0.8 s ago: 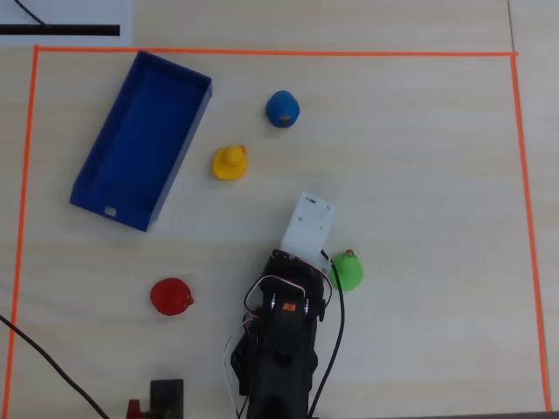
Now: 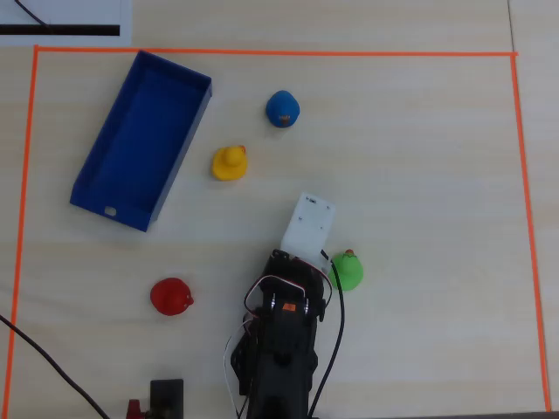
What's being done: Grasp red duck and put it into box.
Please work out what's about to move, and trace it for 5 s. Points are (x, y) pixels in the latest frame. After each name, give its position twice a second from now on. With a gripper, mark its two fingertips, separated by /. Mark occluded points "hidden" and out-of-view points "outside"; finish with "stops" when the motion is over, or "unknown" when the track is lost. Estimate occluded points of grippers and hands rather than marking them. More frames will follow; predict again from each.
red duck: (171, 296) (171, 296) (171, 296) (171, 296) (171, 296) (171, 296) (171, 296) (171, 296) (171, 296) hidden (120, 154)
gripper: (291, 261)/(288, 259) (291, 261)/(288, 259) (291, 261)/(288, 259) (291, 260)/(289, 259) (287, 242)/(235, 220) (214, 279)/(159, 272) (208, 289)/(155, 287) (203, 286)/(152, 292) (211, 292)/(167, 298) (213, 291)/(207, 292) (127, 199)/(119, 197)

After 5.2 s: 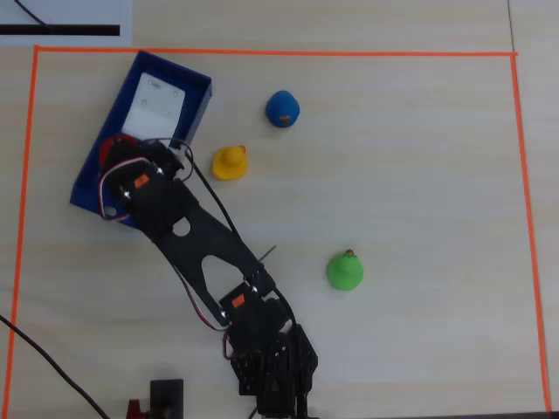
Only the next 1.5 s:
red duck: (120, 154) (135, 129) (150, 105) (162, 86)
gripper: (133, 160)/(127, 157) (186, 145)/(139, 121) (271, 242)/(271, 242) (281, 259)/(281, 259)

